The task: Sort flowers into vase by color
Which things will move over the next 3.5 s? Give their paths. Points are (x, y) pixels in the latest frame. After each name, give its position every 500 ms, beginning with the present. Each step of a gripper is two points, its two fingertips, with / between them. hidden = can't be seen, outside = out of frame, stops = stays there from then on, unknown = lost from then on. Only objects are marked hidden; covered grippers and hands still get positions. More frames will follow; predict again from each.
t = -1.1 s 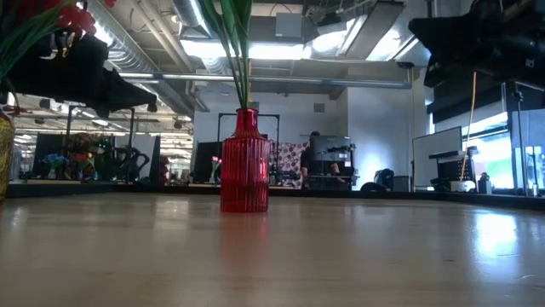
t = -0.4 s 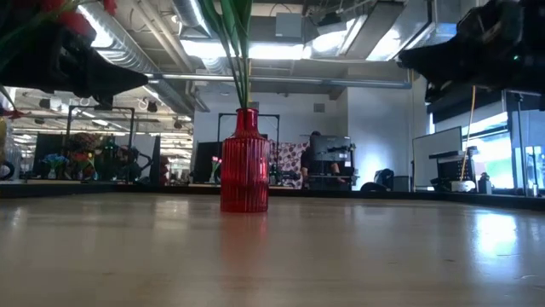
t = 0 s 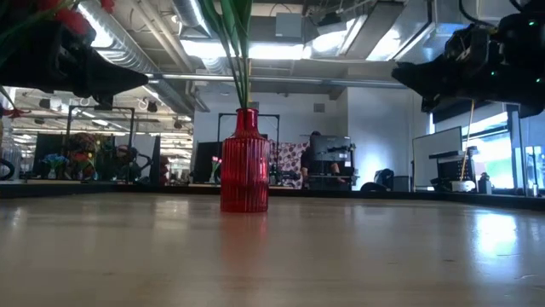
right gripper: (392, 74)/(398, 64) (393, 69)/(397, 64) (422, 72)/(427, 69) (424, 87)/(441, 80) (427, 102)/(455, 90) (424, 105)/(444, 109) (426, 105)/(445, 120) (428, 106)/(453, 121)

